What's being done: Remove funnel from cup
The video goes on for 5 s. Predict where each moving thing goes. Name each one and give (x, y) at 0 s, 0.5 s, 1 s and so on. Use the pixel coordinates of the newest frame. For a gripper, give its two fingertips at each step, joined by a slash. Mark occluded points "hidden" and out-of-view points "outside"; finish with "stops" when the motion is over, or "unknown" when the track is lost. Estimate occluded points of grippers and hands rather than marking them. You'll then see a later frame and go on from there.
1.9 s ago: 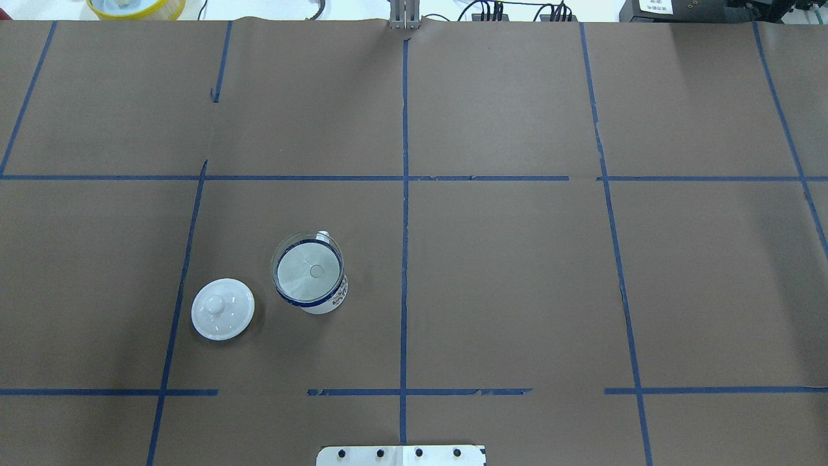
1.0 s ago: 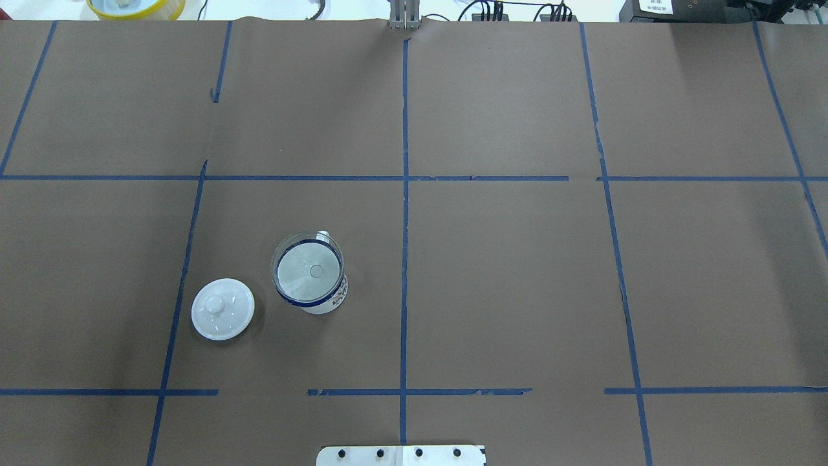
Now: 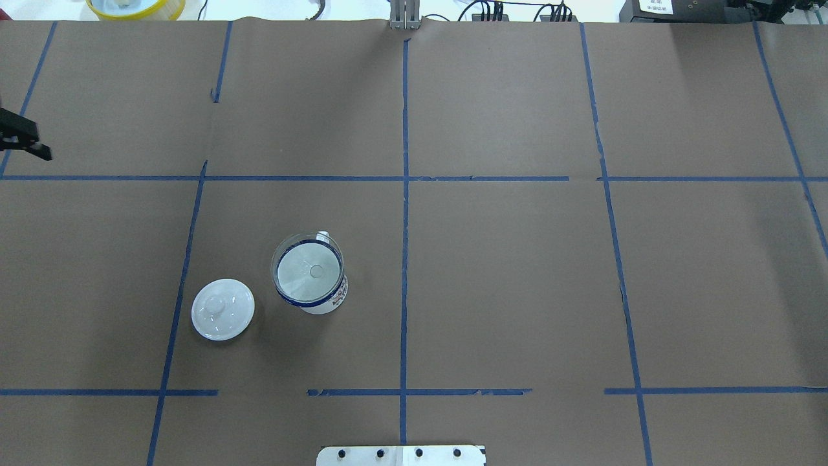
clear glass funnel: (308, 269) (308, 269) (308, 269) (308, 269) (308, 269) (307, 275) (304, 268) (294, 207) (283, 138) (278, 128) (269, 127)
robot's left gripper: outside/(42, 157) (173, 202)/(219, 162) (267, 234)/(303, 191) (296, 239)/(329, 198) (312, 267)/(340, 231) (324, 259)/(334, 246) (328, 238)/(329, 236) (317, 177)/(319, 174) (303, 105)/(304, 103) (291, 96)/(292, 94) (275, 102)/(276, 100)

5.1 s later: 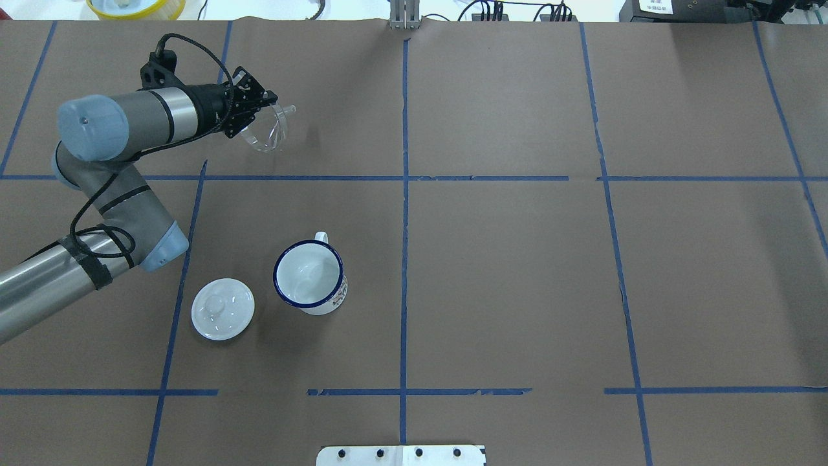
clear glass funnel: (267, 127) (276, 127) (282, 135) (280, 132) stops
robot's left gripper: (274, 100)/(275, 98) (283, 100)/(283, 99) (289, 114)/(291, 108) (268, 149)/(285, 112) (210, 204)/(242, 170) (185, 264)/(229, 232) (195, 307)/(239, 273) (192, 315)/(236, 282) (203, 330)/(240, 301) stops

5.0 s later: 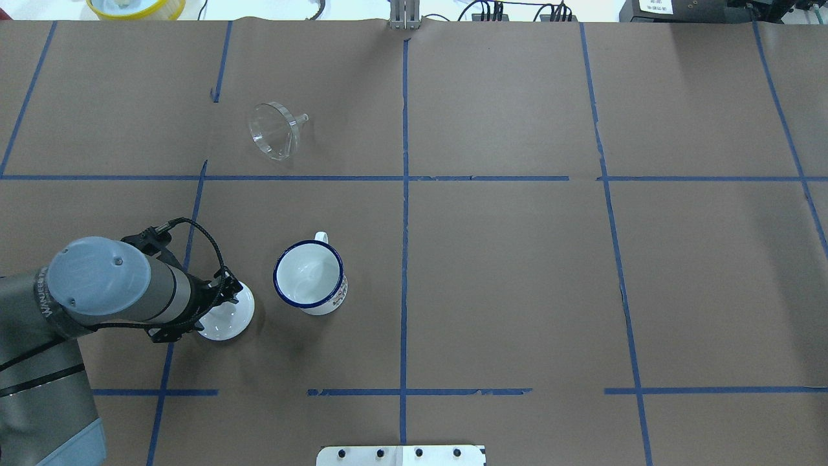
white round lid: (222, 309) (217, 293) (212, 276) (229, 250) (269, 254) (297, 263) (304, 268) (307, 271) stops
robot's left gripper: (202, 324)/(233, 300) (205, 319)/(228, 301) (200, 286)/(216, 272) (214, 254)/(231, 238) (259, 259)/(276, 244) (287, 267)/(304, 252) (295, 272)/(312, 258) (296, 275)/(313, 261) (296, 276)/(313, 262) (298, 275)/(315, 261) (287, 281)/(324, 252)

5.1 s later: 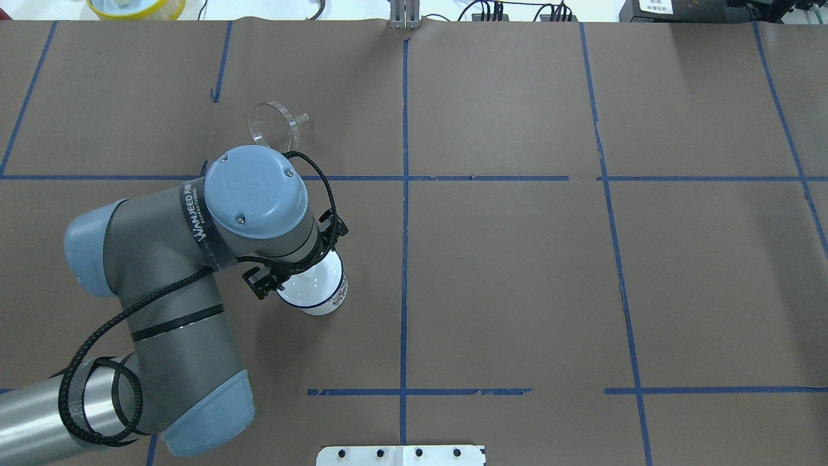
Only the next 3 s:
robot's left gripper: (282, 282)/(326, 249) (222, 227)/(280, 204) (42, 136)/(109, 132) outside outside outside outside

